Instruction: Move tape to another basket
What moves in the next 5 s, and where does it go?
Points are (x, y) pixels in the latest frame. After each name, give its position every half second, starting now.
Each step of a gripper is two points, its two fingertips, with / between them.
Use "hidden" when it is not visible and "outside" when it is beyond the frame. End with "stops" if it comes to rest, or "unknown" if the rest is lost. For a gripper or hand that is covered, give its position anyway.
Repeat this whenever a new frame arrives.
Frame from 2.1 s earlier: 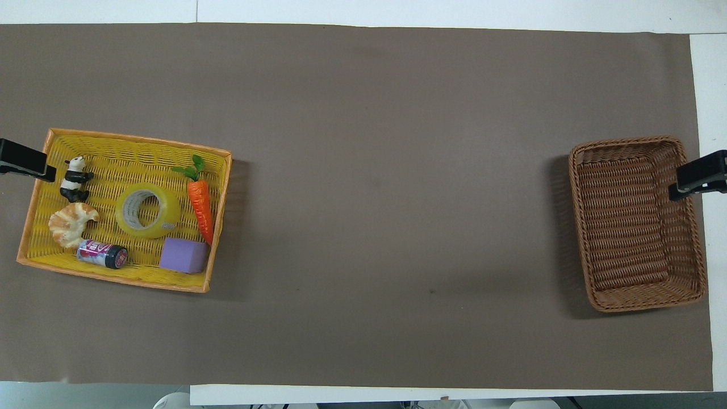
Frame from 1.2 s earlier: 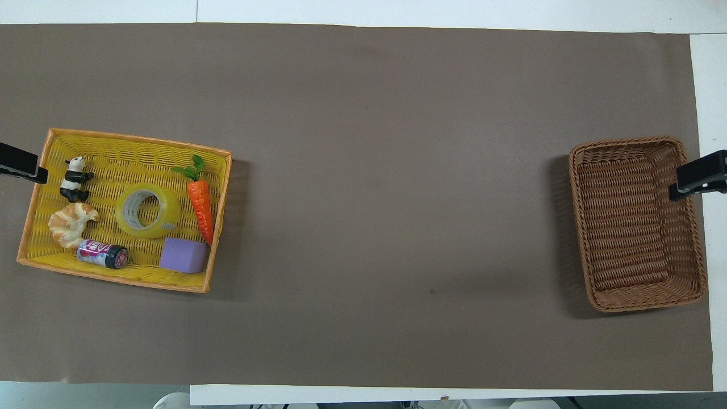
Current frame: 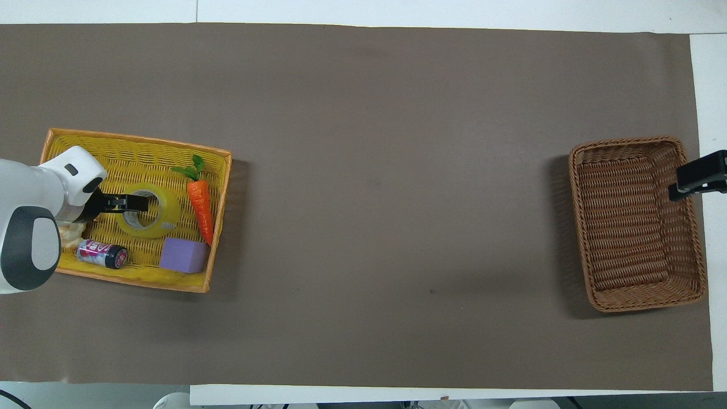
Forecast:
yellow tape roll: (148, 210) (148, 210) (147, 211) (123, 171) (264, 179) (293, 172) stops
robot's left gripper: (141, 205)/(98, 206) (148, 213)/(112, 213) (133, 213)/(124, 213) (101, 172)/(90, 172) (251, 183)/(240, 183) (274, 176)/(263, 177) stops
robot's right gripper: outside/(674, 193) outside/(674, 193) outside/(674, 193) outside/(674, 193) outside/(674, 193) outside/(674, 195) (638, 169)/(601, 175) (473, 147)/(455, 139) (381, 162)/(358, 144) (356, 178)/(330, 155) (340, 184)/(311, 161)

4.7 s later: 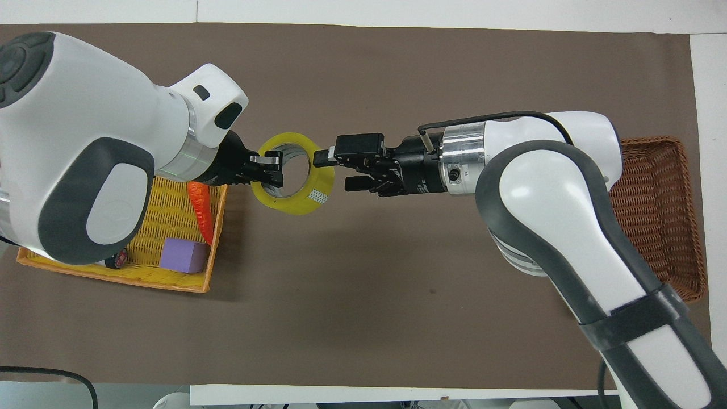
yellow tape roll: (292, 174) (292, 174) (292, 174) (291, 175) (299, 173) (380, 167) (540, 184) (645, 227) (636, 232) stops
robot's left gripper: (276, 179)/(265, 180) (276, 179)/(265, 180) (276, 180)/(264, 181) (275, 181)/(264, 183) (281, 172)/(246, 176) (176, 147)/(123, 158) (58, 148)/outside (32, 157)/outside stops
robot's right gripper: (348, 183)/(320, 160) (332, 188)/(301, 165) (329, 186)/(302, 166) (319, 185)/(301, 172) (321, 184)/(303, 171) (390, 170)/(375, 158) (569, 185)/(562, 180) (679, 232)/(672, 234) (651, 229)/(645, 232) (654, 229)/(644, 233) (705, 199)/(680, 217)

